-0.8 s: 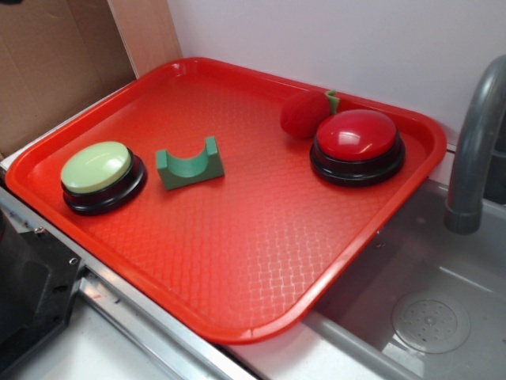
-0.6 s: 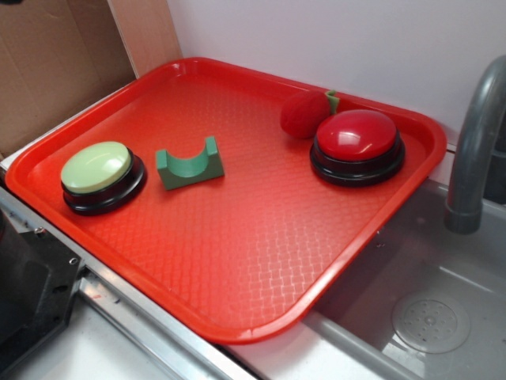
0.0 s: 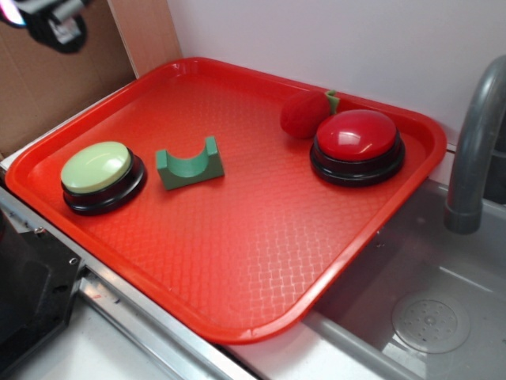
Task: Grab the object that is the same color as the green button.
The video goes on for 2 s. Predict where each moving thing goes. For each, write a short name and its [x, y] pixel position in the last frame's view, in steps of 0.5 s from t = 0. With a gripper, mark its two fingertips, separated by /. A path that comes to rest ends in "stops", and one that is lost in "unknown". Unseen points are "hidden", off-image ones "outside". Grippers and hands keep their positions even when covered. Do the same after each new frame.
robot's right gripper: [43, 33]/[80, 54] [139, 71]/[166, 101] [205, 130]/[222, 160] [229, 160]/[239, 188] [218, 166]/[232, 187]

